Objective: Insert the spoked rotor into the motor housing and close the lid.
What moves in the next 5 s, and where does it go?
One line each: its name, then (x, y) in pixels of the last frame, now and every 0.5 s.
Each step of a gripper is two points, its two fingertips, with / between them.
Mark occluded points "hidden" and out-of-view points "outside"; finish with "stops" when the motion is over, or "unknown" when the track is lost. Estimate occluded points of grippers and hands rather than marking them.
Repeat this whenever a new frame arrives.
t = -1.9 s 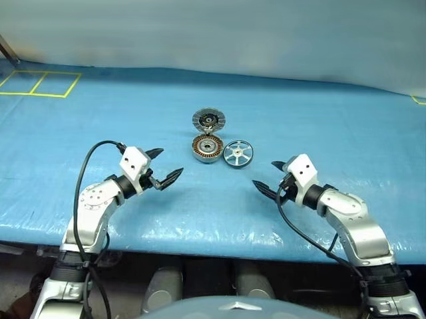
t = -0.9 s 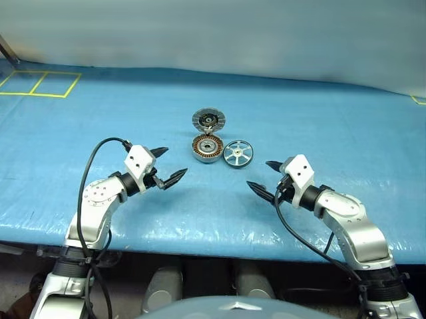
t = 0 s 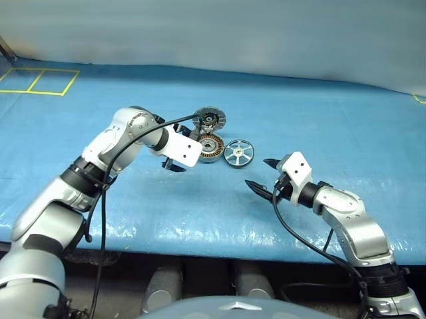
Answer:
motor housing with copper coils: (208, 148) (210, 148) (210, 148) (210, 148) (213, 147) (212, 149) (208, 157) (208, 167) (210, 175) (212, 182) (212, 185)
round gray motor lid: (209, 119) (212, 118) (212, 118) (212, 118) (214, 118) (214, 120) (209, 127) (209, 136) (210, 145) (211, 153) (211, 156)
left gripper: (196, 135)/(186, 170) (214, 133)/(189, 158) (218, 136)/(194, 161) (220, 138)/(196, 163) (224, 139)/(199, 166) (222, 141)/(207, 163) (217, 150)/(202, 172) (216, 159)/(201, 182) (215, 165)/(197, 192) (215, 171)/(192, 202) (216, 177)/(199, 210)
right gripper: (263, 160)/(244, 180) (272, 159)/(252, 180) (276, 159)/(256, 181) (278, 158)/(257, 179) (280, 159)/(259, 180) (281, 158)/(258, 179) (276, 155)/(254, 175) (272, 152)/(250, 171) (274, 153)/(252, 172) (277, 154)/(254, 173) (277, 160)/(254, 177)

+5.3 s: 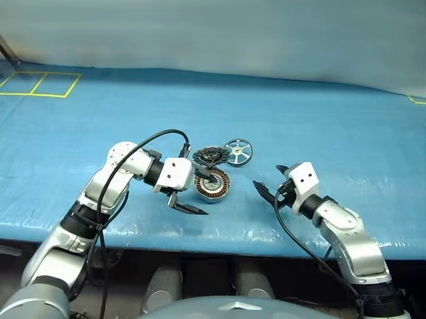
small metal ring: (261, 185) (262, 186) (263, 186) (251, 185) (235, 184) (219, 183) (212, 183) stops
left gripper: (217, 181)/(208, 214) (207, 179)/(209, 207) (198, 176)/(208, 201) (196, 179)/(207, 204) (194, 179)/(206, 204) (193, 179)/(205, 204) (192, 180)/(204, 204) stops
right gripper: (276, 166)/(253, 181) (270, 175)/(253, 185) (265, 182)/(253, 188) (251, 182)/(246, 186) (235, 181)/(231, 185) (219, 180)/(215, 185) (213, 179)/(207, 185) (213, 176)/(205, 187) (214, 174)/(203, 188) (213, 178)/(206, 186) (212, 179)/(207, 185)

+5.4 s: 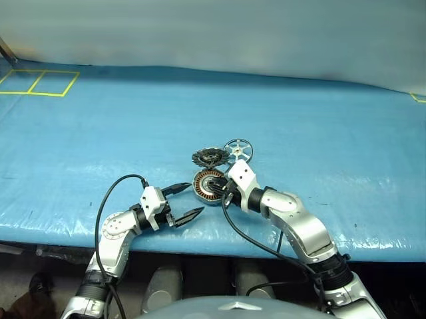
right gripper: (212, 180)/(208, 185) (212, 179)/(208, 185) (222, 171)/(198, 192) (235, 173)/(220, 198) (256, 138)/(243, 164) (249, 141)/(236, 161) (245, 144)/(231, 161) (243, 149)/(233, 161) (241, 152)/(235, 160) (241, 151)/(234, 159) (242, 148)/(232, 161)

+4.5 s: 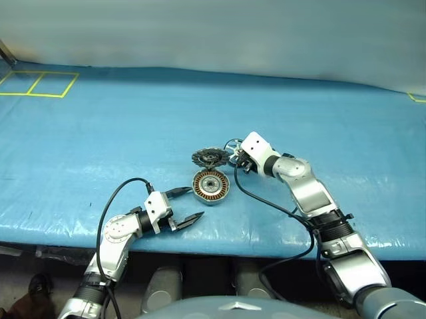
spoked rotor: (238, 152) (237, 153) (236, 153) (236, 153) (236, 153) (240, 152) (263, 156) (244, 172) (225, 179) (218, 181) (218, 181)
right gripper: (240, 152)/(234, 159) (242, 148)/(232, 161) (242, 147)/(230, 162) (240, 149)/(231, 160) (240, 149)/(231, 160) (242, 149)/(235, 159) (268, 154)/(260, 165) (251, 168)/(243, 178) (231, 174)/(225, 186) (224, 175)/(219, 188) (223, 174)/(220, 189)

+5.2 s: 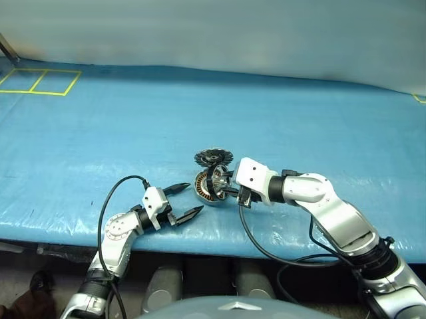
left gripper: (191, 183)/(204, 206) (191, 184)/(204, 206) (191, 185)/(205, 206) (192, 185)/(205, 207) (192, 185)/(205, 207) (192, 185)/(206, 207) (192, 185)/(206, 206) (192, 185)/(206, 206) (189, 185)/(203, 206) (184, 183)/(198, 204) (182, 181)/(195, 203)
right gripper: (223, 174)/(220, 189) (223, 174)/(220, 188) (222, 174)/(220, 189) (222, 175)/(219, 189) (223, 173)/(221, 187) (224, 172)/(222, 187) (224, 173)/(222, 188) (225, 166)/(223, 194) (225, 164)/(221, 195) (249, 167)/(252, 196) (243, 136)/(245, 162)

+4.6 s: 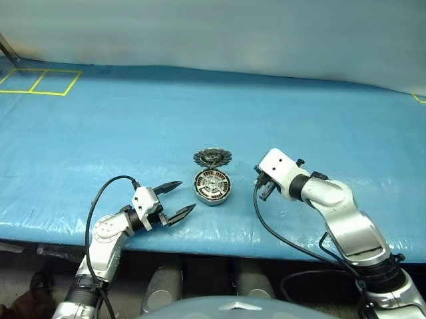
round gray motor lid: (212, 158) (210, 158) (210, 169) (210, 181) (211, 183) stops
left gripper: (182, 182)/(196, 204) (182, 180)/(194, 203) (179, 180)/(193, 202) (176, 179)/(191, 201) (179, 177)/(193, 199) (182, 177)/(196, 199) (184, 178)/(197, 201) (183, 178)/(197, 200) (182, 178)/(196, 201) (184, 177)/(196, 196) (190, 173)/(197, 183)
right gripper: (255, 167)/(260, 197) (240, 128)/(242, 153) (224, 150)/(224, 164) (208, 172)/(206, 175) (207, 178)/(205, 181) (212, 172)/(201, 187) (213, 171)/(198, 192) stops

